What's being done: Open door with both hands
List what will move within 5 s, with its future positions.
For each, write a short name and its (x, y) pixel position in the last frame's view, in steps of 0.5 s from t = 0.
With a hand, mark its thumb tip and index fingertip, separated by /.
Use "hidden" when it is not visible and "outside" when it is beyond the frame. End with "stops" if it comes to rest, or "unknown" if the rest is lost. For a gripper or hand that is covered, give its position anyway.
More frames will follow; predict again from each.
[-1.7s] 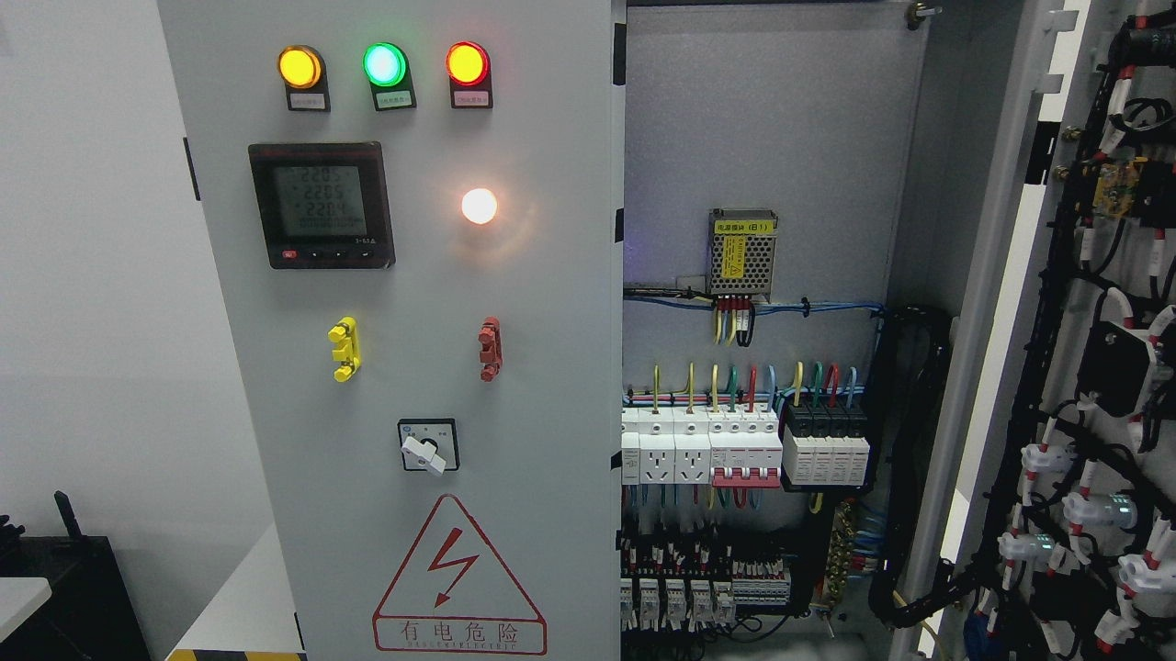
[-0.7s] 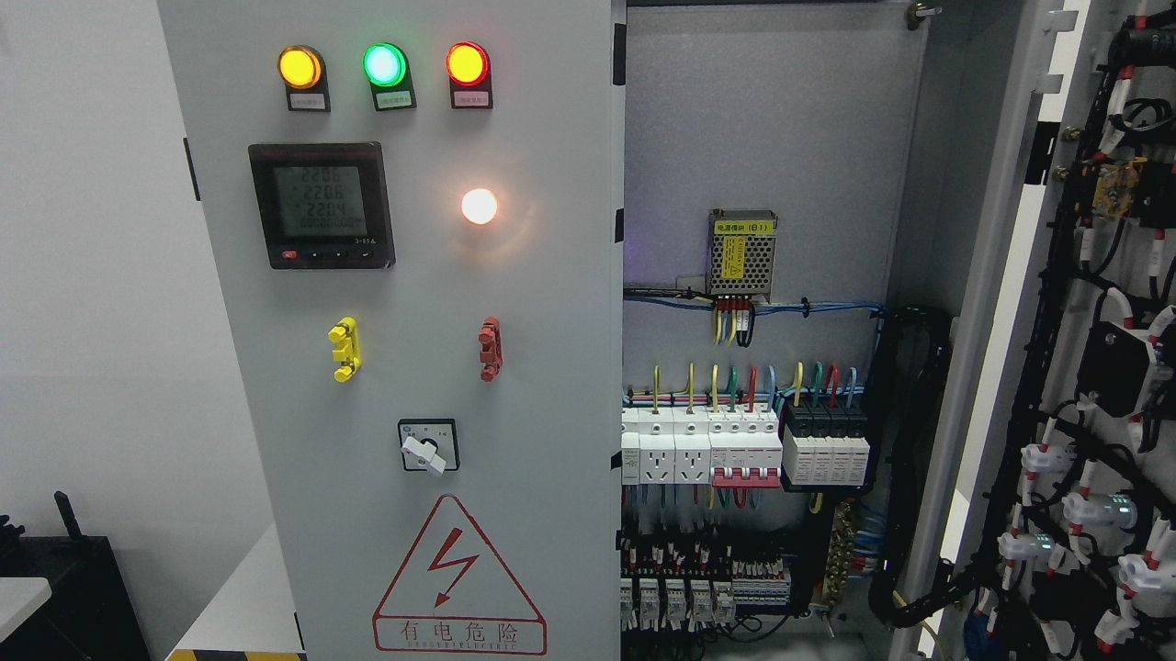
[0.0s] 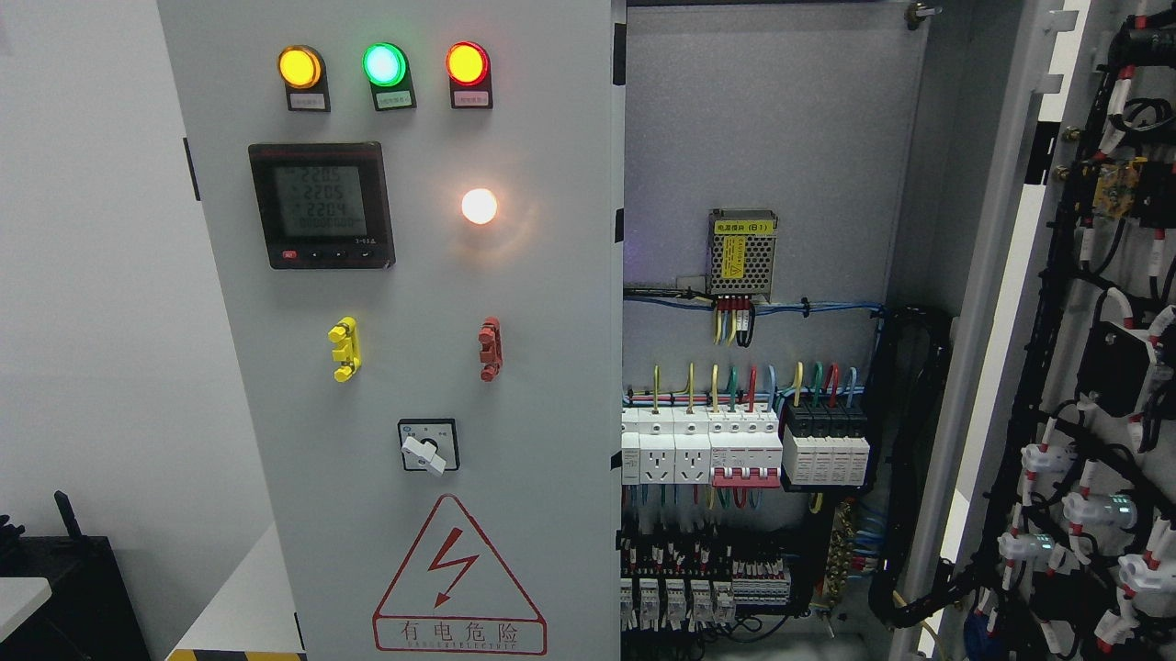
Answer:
robot's right hand: outside outside outside outside outside outside outside outside outside outside (705, 639)

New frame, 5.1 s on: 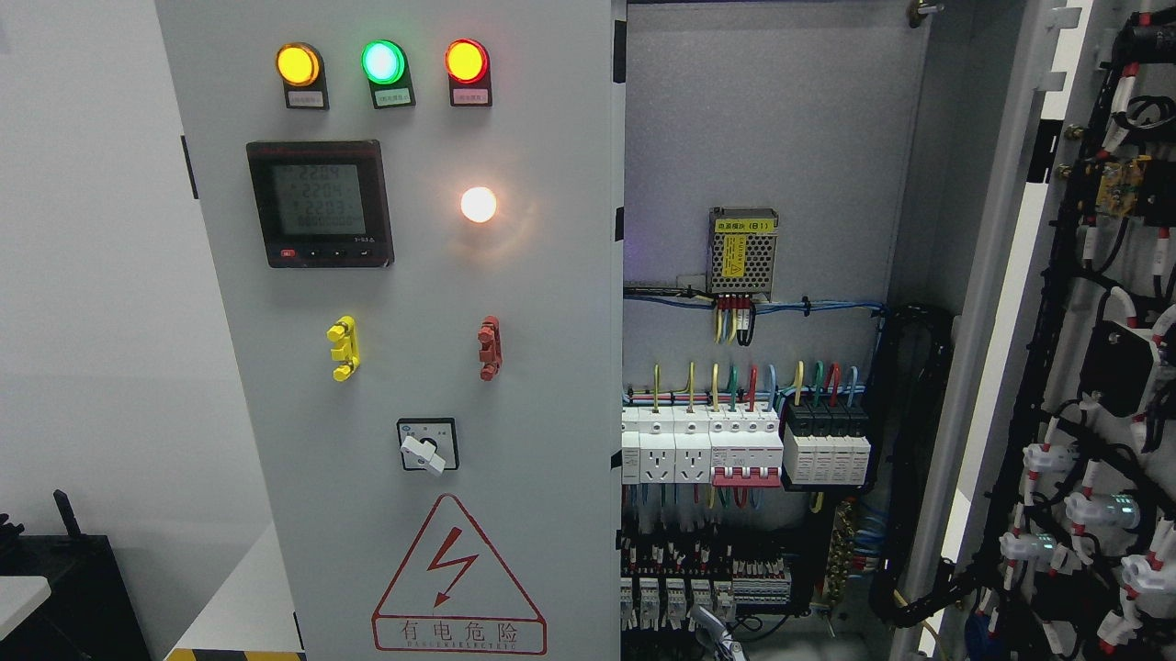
right robot hand: (702, 656)/(695, 611) (696, 639)/(689, 584) (690, 621)/(680, 562) (685, 615)/(674, 554) (680, 605)/(669, 543) (676, 591)/(665, 528) (671, 577)/(660, 514) (667, 571)/(655, 508) (664, 567)/(651, 504) (659, 565)/(646, 503) (655, 562)/(641, 502)

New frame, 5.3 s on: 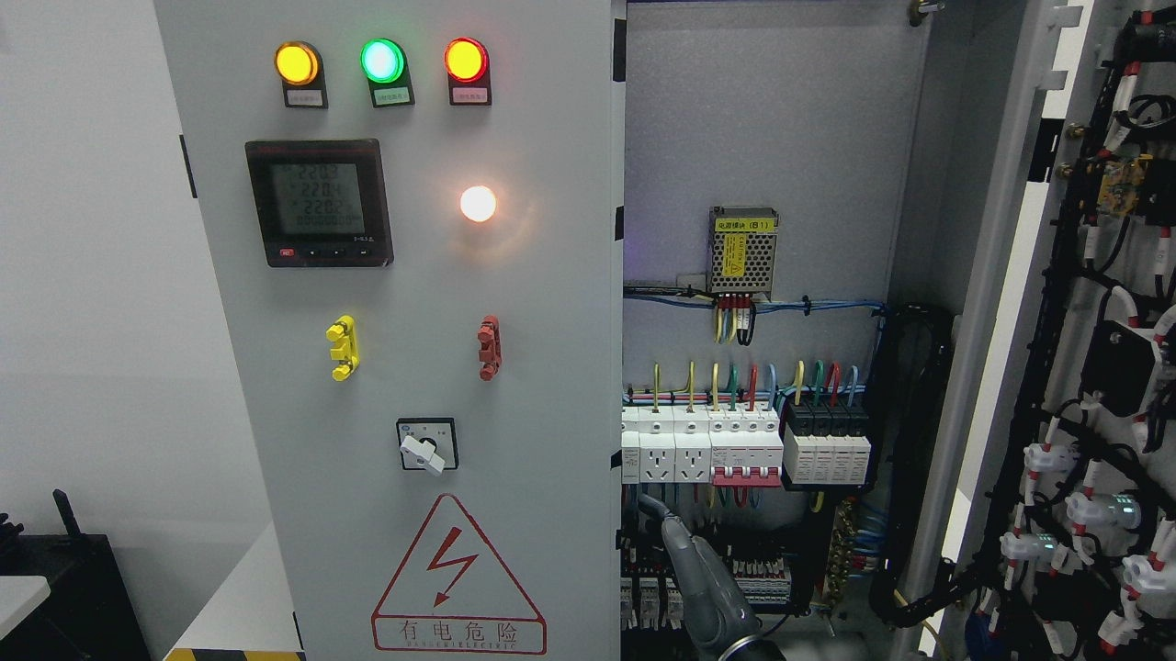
right robot hand: (654, 560)/(641, 499) (654, 560)/(641, 499) (653, 558)/(638, 498) (649, 558)/(633, 497) (645, 558)/(627, 496) (641, 558)/(621, 496) stops

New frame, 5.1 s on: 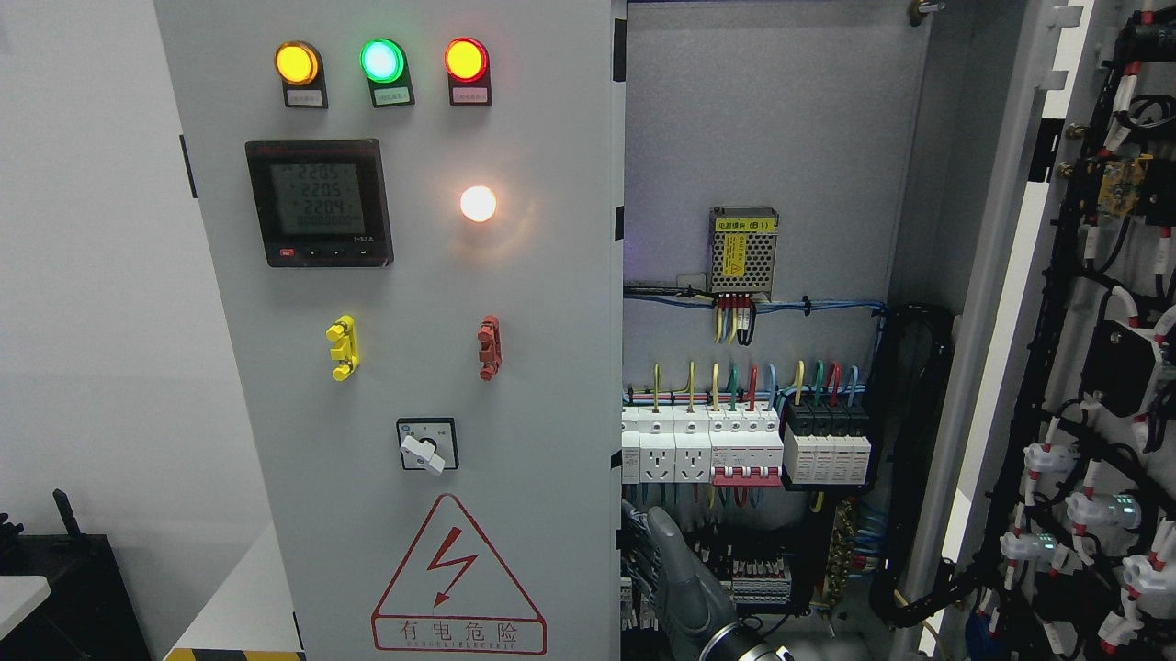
right robot hand: (636, 558)/(614, 499) (636, 558)/(613, 501) (636, 558)/(612, 503) (635, 559)/(610, 505) (634, 560)/(609, 506) (634, 563)/(608, 510) (634, 568)/(608, 515) (632, 573)/(607, 521) (628, 579)/(604, 528) (623, 585)/(600, 535) (616, 596)/(594, 546)

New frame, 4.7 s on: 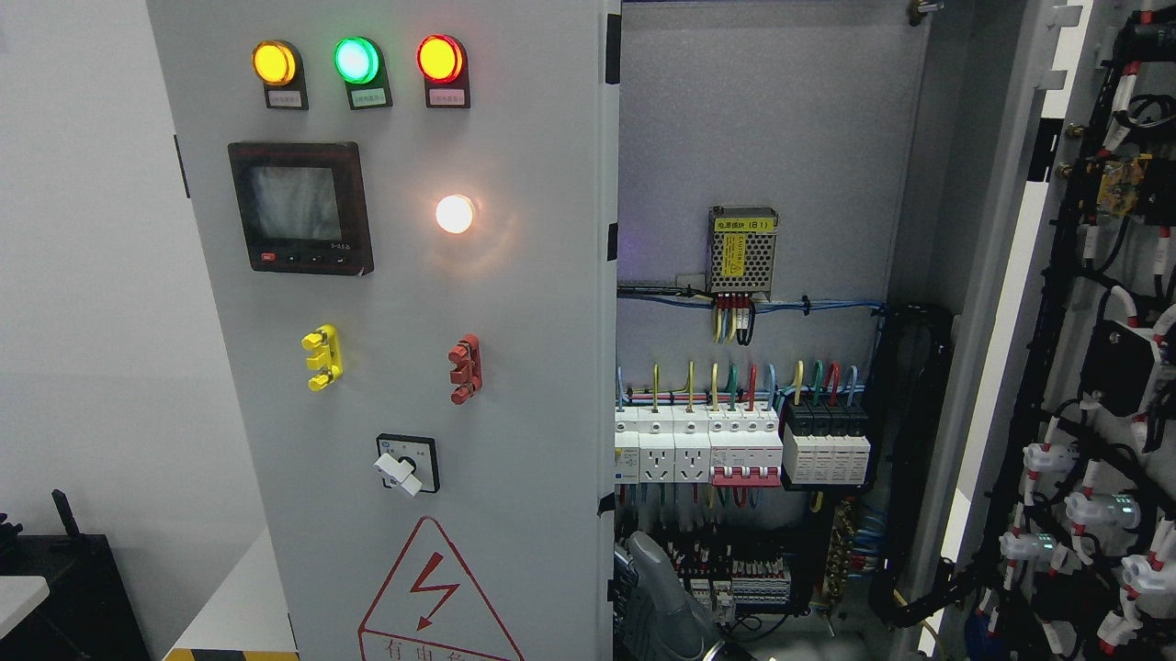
grey cabinet door with indicator lights and meter: (406, 330) (400, 332) (393, 332) (384, 334) (373, 334) (362, 336) (354, 336) (343, 337) (329, 338) (314, 338) (300, 338)
right robot hand: (621, 588)/(599, 538) (612, 602)/(590, 552) (603, 617)/(579, 565) (595, 628)/(568, 580) (581, 648)/(551, 604) (566, 659)/(537, 628) (556, 659)/(525, 640) outside outside outside outside

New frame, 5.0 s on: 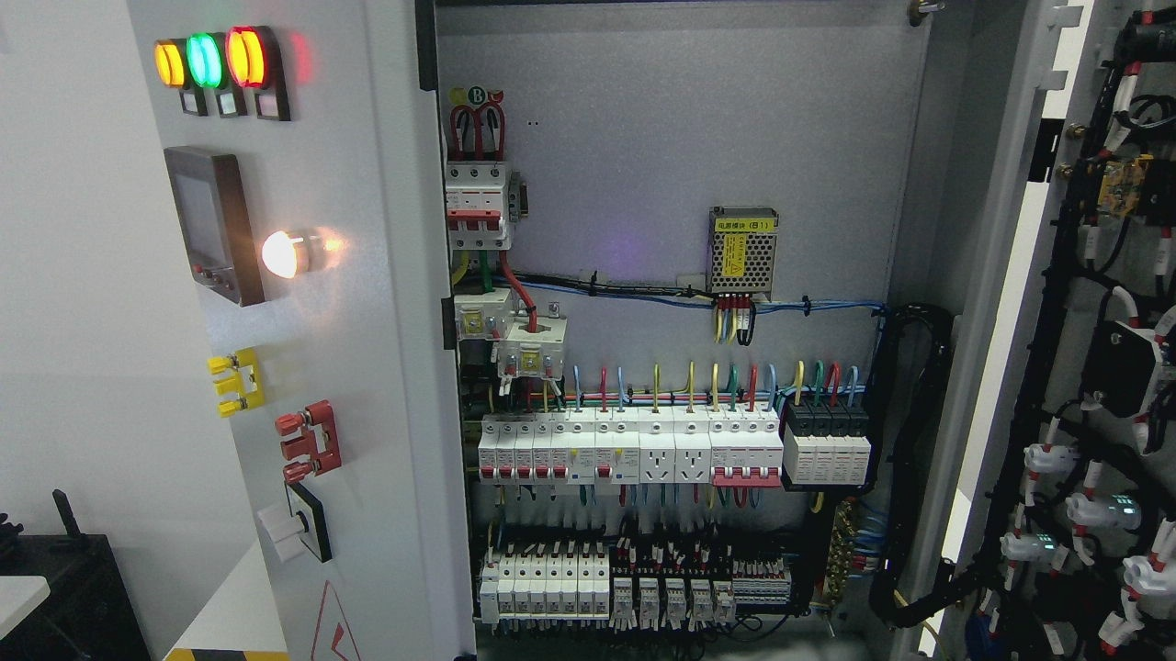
grey cabinet door with indicator lights and meter: (300, 338) (282, 338) (264, 338) (245, 338) (224, 338) (191, 338) (162, 338) (150, 338) (138, 338) (127, 338) (118, 338)

